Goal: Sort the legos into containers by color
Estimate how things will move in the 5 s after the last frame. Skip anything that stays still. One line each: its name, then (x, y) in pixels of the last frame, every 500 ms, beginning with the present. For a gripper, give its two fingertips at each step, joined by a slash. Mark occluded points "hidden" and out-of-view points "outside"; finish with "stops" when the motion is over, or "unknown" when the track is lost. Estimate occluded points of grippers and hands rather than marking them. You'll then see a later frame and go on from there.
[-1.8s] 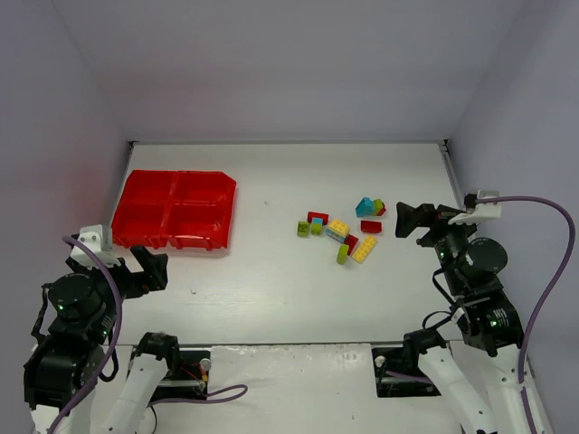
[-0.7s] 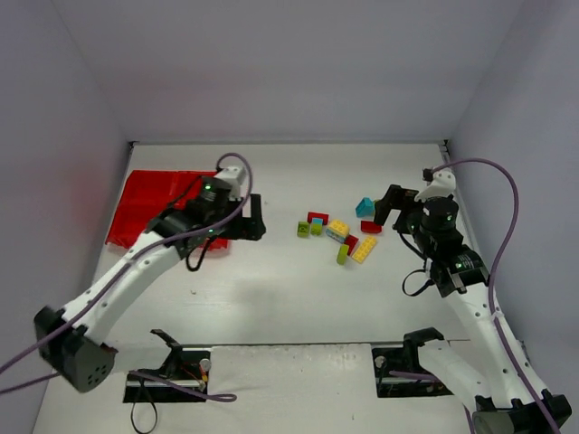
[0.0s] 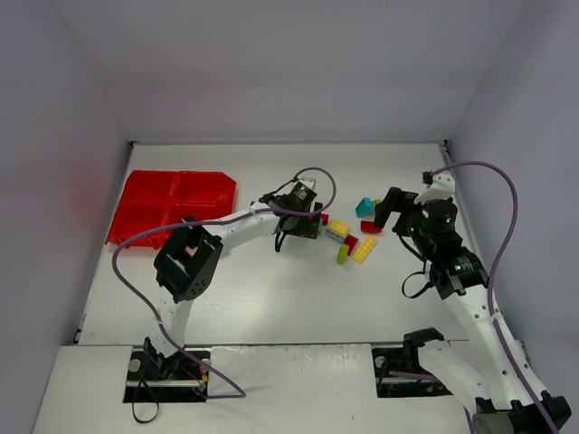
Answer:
lime green square brick: hidden hidden (291, 215) hidden hidden (164, 190) stops
lime green flat brick: (342, 254) (342, 254) (342, 254) (342, 254) (342, 254) (342, 254) (342, 254) (342, 254) (342, 254) (321, 239) hidden
left gripper: (292, 222)/(318, 227) (289, 218)/(308, 222) (283, 212)/(296, 215) (203, 186)/(217, 187) (151, 181)/(169, 180) (190, 171)/(215, 170) (269, 181)/(295, 185) (313, 223)/(337, 231) (334, 245)/(350, 251) (316, 232)/(327, 235) (241, 201)/(251, 203)

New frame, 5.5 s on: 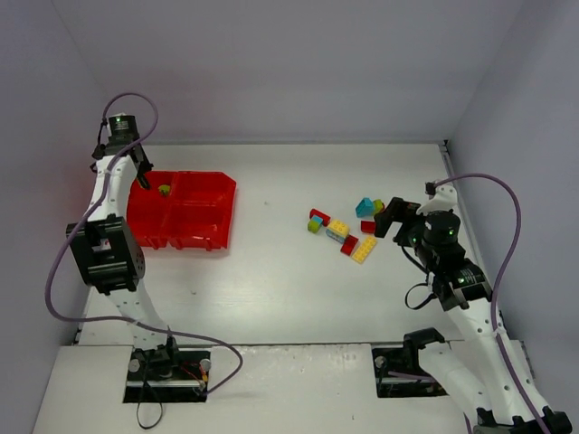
red curved brick: (371, 227) (371, 227) (371, 227) (371, 227) (371, 227) (371, 227) (371, 225) (372, 209) hidden (294, 229) (294, 228)
left gripper: (140, 168)/(151, 166) (174, 166)/(190, 166) (208, 164)/(230, 165) (221, 177)/(246, 179) (214, 189)/(240, 192) (209, 199)/(234, 202) (209, 199)/(234, 202) (207, 197)/(234, 201) (233, 179)/(255, 213) (254, 178)/(278, 217) (275, 197)/(291, 225)
right gripper: (376, 237)/(394, 198) (374, 236)/(391, 197) (372, 235)/(387, 196) (367, 234)/(383, 199) (359, 230)/(383, 214) (354, 228)/(382, 226) (360, 226)/(381, 225) (361, 214)/(379, 209) (331, 232)/(322, 210) (296, 238)/(306, 217) (283, 241)/(301, 219)

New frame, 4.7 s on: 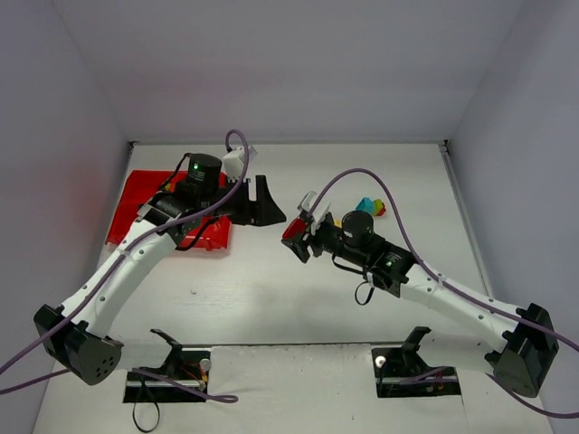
red curved brick: (294, 229) (295, 228) hidden hidden hidden (133, 230) hidden hidden hidden hidden hidden
red square brick: hidden hidden hidden hidden (349, 244) (349, 244) (349, 244) (349, 244) hidden hidden (331, 248)
left gripper: (262, 177)/(286, 219) (283, 208)/(295, 229) (253, 220)/(261, 227) (186, 218)/(194, 215) (141, 219)/(154, 204) (144, 226)/(168, 195) (195, 183)/(211, 213) stops
right gripper: (283, 241)/(300, 220) (283, 241)/(301, 219) (294, 240)/(308, 215) (312, 239)/(319, 209) (327, 236)/(331, 203) (335, 239)/(359, 232) (341, 240)/(365, 239) (340, 241)/(361, 244) (328, 248)/(350, 249) (319, 254)/(342, 252) (317, 251)/(340, 248)

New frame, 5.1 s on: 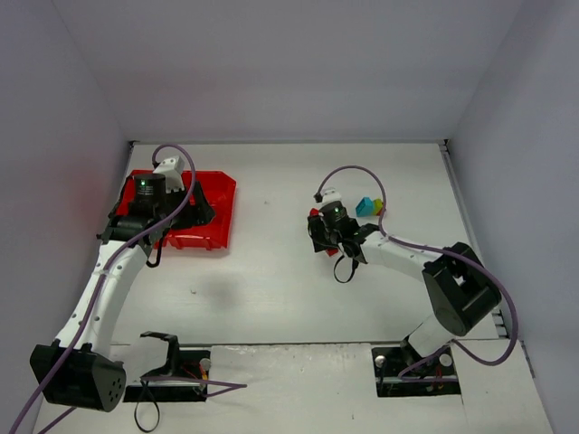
red square brick: (331, 248) (331, 248) (331, 248) hidden (293, 233) (294, 239) (295, 241) (294, 241) hidden hidden hidden
left gripper: (198, 183)/(214, 214) (199, 184)/(215, 214) (201, 184)/(218, 215) (224, 191)/(247, 226) (271, 201)/(291, 242) (278, 196)/(299, 236) (285, 208)/(300, 238) (256, 223)/(265, 232) (159, 205)/(167, 208) (140, 225)/(150, 204) (153, 213)/(170, 193)
right gripper: (317, 250)/(340, 246) (315, 250)/(340, 245) (319, 249)/(336, 246) (302, 237)/(314, 230) (291, 242)/(303, 229) (291, 246)/(304, 233) (292, 249)/(308, 233) (297, 253)/(320, 226) (318, 254)/(339, 227) (328, 248)/(355, 234) (342, 241)/(388, 223)

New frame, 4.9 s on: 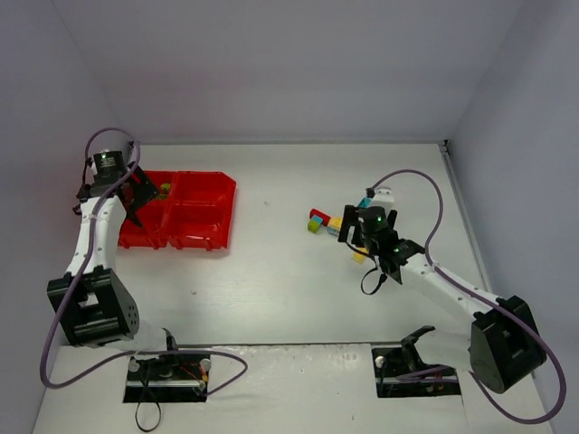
long yellow flat brick: (364, 249) (363, 250) (358, 254) (327, 258) (291, 251) (289, 251) (285, 240) (234, 188) (212, 191) (206, 194) hidden
left gripper: (141, 226)/(158, 192) (200, 170)/(215, 204) (208, 190)/(224, 222) (229, 197)/(249, 231) (263, 211)/(280, 243) (280, 228)/(289, 243) (280, 221)/(287, 230) (225, 174)/(234, 178) (191, 193)/(218, 178) (198, 157)/(223, 168) (219, 161)/(237, 192)
right gripper: (342, 241)/(392, 217) (345, 245)/(373, 249) (348, 254)/(365, 258) (320, 259)/(335, 260) (285, 257)/(299, 251) (287, 260)/(299, 252) (282, 259)/(323, 233) (296, 244)/(347, 221) (301, 240)/(353, 221) (316, 231)/(365, 214) (322, 232)/(364, 201)

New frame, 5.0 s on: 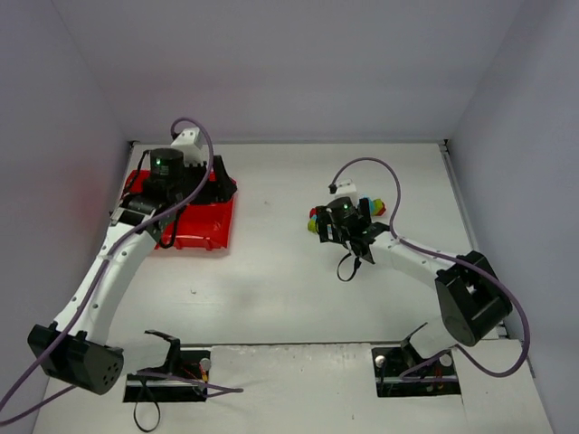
yellow square brick: hidden hidden hidden (321, 206) (301, 210) (295, 214) (295, 215) (300, 211) (315, 198) (318, 205) (311, 213)
teal printed oval brick: (338, 231) hidden hidden (316, 215) (293, 219) (288, 224) (288, 225) (289, 225) (265, 228) (205, 212) (198, 220)
left gripper: (219, 156)/(237, 188) (222, 189)/(234, 219) (223, 190)/(234, 220) (228, 192)/(248, 225) (248, 193)/(279, 225) (261, 195)/(292, 227) (270, 204)/(294, 229) (283, 222)/(290, 228) (260, 222)/(267, 230) (202, 206)/(210, 212) (189, 211)/(213, 207)
right gripper: (322, 231)/(365, 203) (325, 236)/(353, 202) (332, 235)/(346, 220) (323, 218)/(329, 198) (300, 219)/(312, 207) (295, 225)/(306, 212) (295, 225)/(306, 213) (299, 222)/(310, 209) (314, 208)/(325, 197) (316, 215)/(328, 204) (310, 223)/(322, 212)

